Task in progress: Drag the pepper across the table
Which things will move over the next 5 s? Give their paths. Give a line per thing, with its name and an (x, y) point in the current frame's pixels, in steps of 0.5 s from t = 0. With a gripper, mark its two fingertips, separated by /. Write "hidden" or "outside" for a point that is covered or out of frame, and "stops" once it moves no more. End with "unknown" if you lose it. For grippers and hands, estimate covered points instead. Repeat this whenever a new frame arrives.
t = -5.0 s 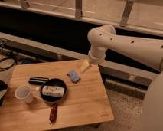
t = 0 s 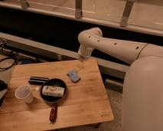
robot's right gripper: (76, 72)/(83, 56) (76, 73)/(80, 57) (75, 74)/(78, 58) (75, 74)/(77, 59) (74, 74)/(76, 59) (74, 76)/(77, 61) (72, 83)/(80, 69) (68, 94)/(77, 77) (68, 92)/(77, 76) (67, 93)/(76, 77) (64, 99)/(73, 83)

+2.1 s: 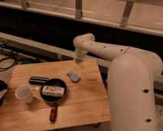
robot's right gripper: (74, 74)/(76, 59) (73, 76)/(78, 62) (72, 85)/(80, 71) (67, 94)/(76, 78) (68, 92)/(77, 76) (67, 93)/(76, 77) (62, 103)/(72, 85) (54, 119)/(63, 97) (52, 120)/(62, 99) (48, 123)/(61, 104) (40, 126)/(55, 104)

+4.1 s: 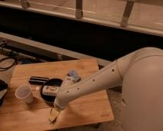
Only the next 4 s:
robot's right gripper: (51, 120)/(63, 100) (46, 124)/(60, 104) (39, 125)/(54, 103) (39, 124)/(54, 102) (39, 124)/(54, 103) (42, 123)/(56, 103) (43, 124)/(57, 105) (45, 123)/(60, 106) (49, 120)/(56, 110)

